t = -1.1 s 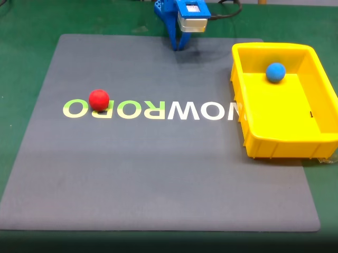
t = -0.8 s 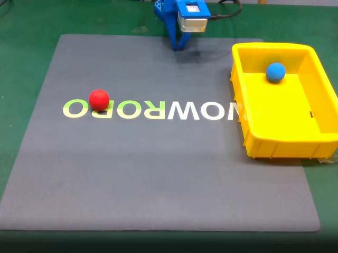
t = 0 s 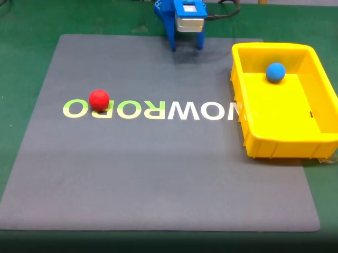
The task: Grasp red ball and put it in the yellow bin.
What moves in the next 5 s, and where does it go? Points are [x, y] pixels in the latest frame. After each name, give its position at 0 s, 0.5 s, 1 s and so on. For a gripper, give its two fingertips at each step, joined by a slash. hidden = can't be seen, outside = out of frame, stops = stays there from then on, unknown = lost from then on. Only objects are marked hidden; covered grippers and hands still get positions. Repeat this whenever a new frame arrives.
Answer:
red ball: [99, 100] [99, 100] [99, 100] [99, 100] [99, 100] [93, 99] [93, 92] [139, 58] [268, 36] [310, 44] [303, 69]
blue gripper: [174, 51]/[200, 49] [142, 42]/[179, 46] [99, 60]/[138, 70] [85, 81]/[124, 91] [76, 94]/[115, 105] [79, 99]/[105, 107] [85, 96]/[101, 103] [129, 66]/[149, 70] [258, 48]/[280, 43] [303, 52]/[322, 46] outside

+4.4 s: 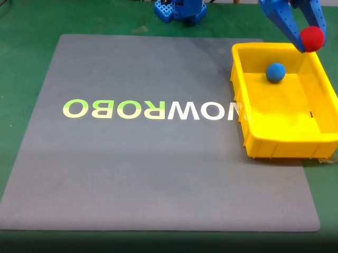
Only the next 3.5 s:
red ball: [312, 39] [304, 64] [297, 90] [292, 104] stops
blue gripper: [303, 52]/[322, 46] outside outside outside outside [176, 52]/[182, 52] stops

